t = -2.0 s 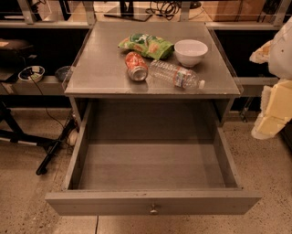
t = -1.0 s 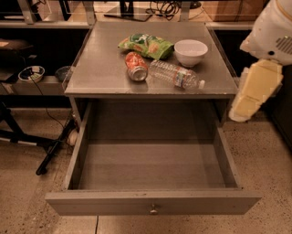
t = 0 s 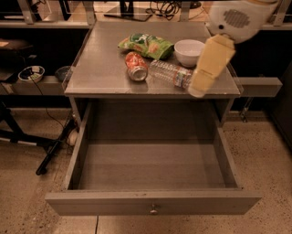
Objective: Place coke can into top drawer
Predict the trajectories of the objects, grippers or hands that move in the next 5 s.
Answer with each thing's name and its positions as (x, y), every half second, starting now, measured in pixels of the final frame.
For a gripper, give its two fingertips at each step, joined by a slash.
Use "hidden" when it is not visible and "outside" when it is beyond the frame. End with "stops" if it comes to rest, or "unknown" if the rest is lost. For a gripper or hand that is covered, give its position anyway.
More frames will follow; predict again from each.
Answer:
robot gripper: (195, 94)/(211, 27) (180, 86)/(197, 21) (179, 85)/(197, 21) (186, 82)/(199, 28) (180, 77)/(191, 26) (166, 74)/(179, 21) (148, 72)/(170, 19) (147, 72)/(169, 20) (143, 72)/(166, 22) (134, 70)/(154, 25) (129, 70)/(148, 28)

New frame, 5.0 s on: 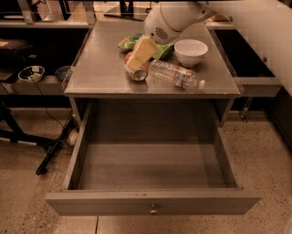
robot gripper: (129, 70)/(148, 28) (132, 72)/(149, 32) (130, 75)/(148, 35) (125, 74)/(144, 37) (120, 73)/(139, 38) (117, 74)/(137, 40) (117, 77)/(137, 44) (118, 76)/(137, 45) (120, 73)/(136, 47) (123, 70)/(136, 49) (126, 68)/(136, 52)

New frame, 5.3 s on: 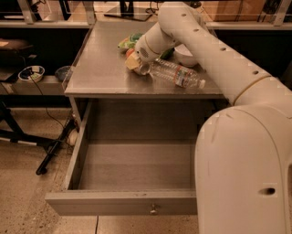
red coke can: (138, 62) (131, 62) (124, 63) (123, 62) (129, 59) (146, 53) (152, 69) (155, 72) (158, 76) (162, 83) (165, 98)
robot gripper: (128, 66)/(136, 53) (122, 66)/(129, 51) (116, 65)/(121, 48) (116, 66)/(117, 48) (124, 64)/(121, 45) (140, 57)/(140, 37) (145, 72)/(150, 52) (147, 76)/(153, 55) (149, 81)/(157, 59) (153, 88)/(164, 65) (155, 102)/(168, 80)

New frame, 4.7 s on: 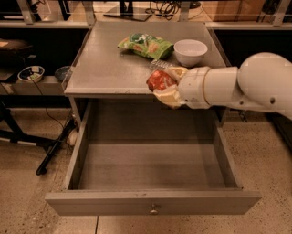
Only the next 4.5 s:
red coke can: (165, 89) (166, 103) (167, 114) (168, 121) (167, 128) (166, 133) (166, 135) (162, 143) (160, 147) (159, 151)
robot gripper: (155, 93)/(168, 69) (156, 106)/(168, 85) (156, 117)/(168, 97) (158, 123)/(169, 104) (158, 130)/(169, 112) (157, 135)/(169, 117) (156, 137)/(168, 120) (152, 144)/(164, 128) (151, 149)/(161, 132) (150, 153)/(159, 136)

